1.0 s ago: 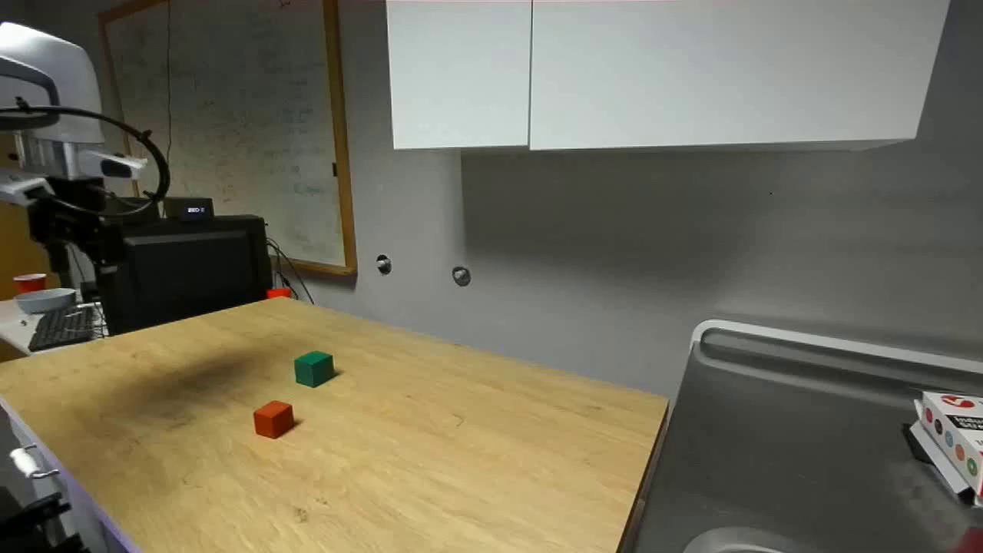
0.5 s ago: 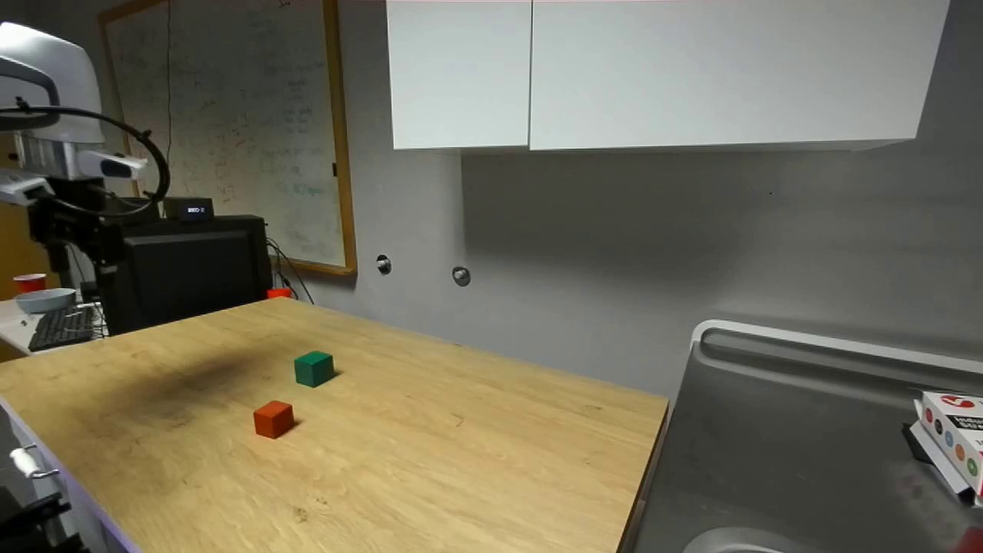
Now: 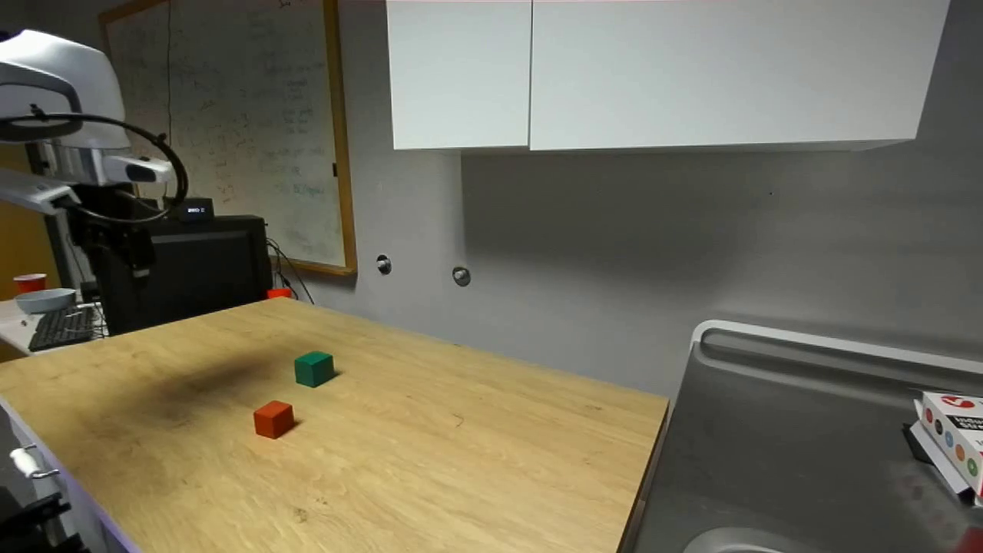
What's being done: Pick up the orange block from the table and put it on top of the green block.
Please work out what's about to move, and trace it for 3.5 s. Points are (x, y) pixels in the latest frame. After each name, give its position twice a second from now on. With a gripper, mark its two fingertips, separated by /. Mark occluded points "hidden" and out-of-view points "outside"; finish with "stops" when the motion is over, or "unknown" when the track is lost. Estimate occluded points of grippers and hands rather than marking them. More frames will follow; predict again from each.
orange block: (273, 419) (273, 419) (273, 419) (273, 419) (277, 417) (292, 406) (310, 349) (309, 333)
gripper: (137, 288)/(100, 274) (220, 324)/(198, 304) (257, 376)/(245, 349) (268, 420)/(264, 390) (275, 450)/(272, 425) (297, 423)/(294, 411) (318, 358)/(311, 351) (316, 345)/(307, 340)

